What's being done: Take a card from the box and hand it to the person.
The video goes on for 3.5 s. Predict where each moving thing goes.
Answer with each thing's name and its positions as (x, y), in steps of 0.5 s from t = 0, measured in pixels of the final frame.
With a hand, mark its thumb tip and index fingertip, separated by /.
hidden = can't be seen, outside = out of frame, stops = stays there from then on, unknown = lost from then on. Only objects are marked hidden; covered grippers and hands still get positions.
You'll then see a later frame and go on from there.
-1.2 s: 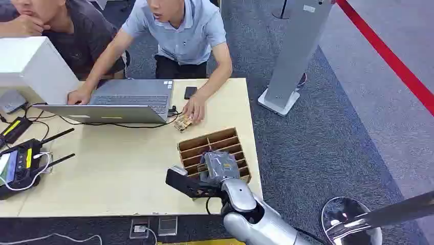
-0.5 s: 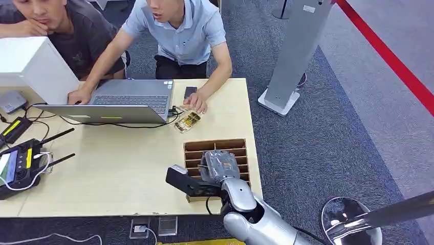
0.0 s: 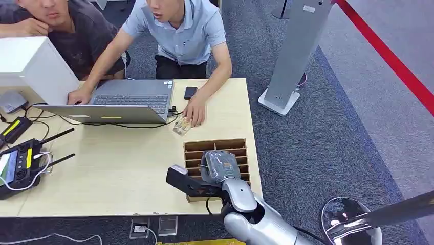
yellow printed card: hidden hidden (194, 136) (189, 138) (180, 111) (177, 93) (180, 99) (184, 114)
five-fingered robot hand: (202, 166)/(205, 159) (202, 164)/(205, 158) (202, 136)/(198, 139) (197, 140)/(192, 142) (186, 113)/(184, 110) (181, 96)/(181, 91) (181, 103)/(181, 91) (177, 117)/(184, 74)
left hand of person in blue shirt: (81, 104)/(70, 106) (81, 104)/(70, 106) (81, 104)/(70, 106) (113, 84)/(108, 88) (163, 75)/(158, 85) (182, 82)/(175, 95) (183, 91)/(178, 103) (183, 108)/(185, 114)
hand of person in dark shirt: (43, 24)/(49, 28) (45, 26)/(52, 30) (45, 26)/(53, 30) (45, 26)/(53, 30) (44, 25)/(52, 30) (44, 24)/(52, 30) (44, 24)/(53, 31) (45, 24)/(56, 34)

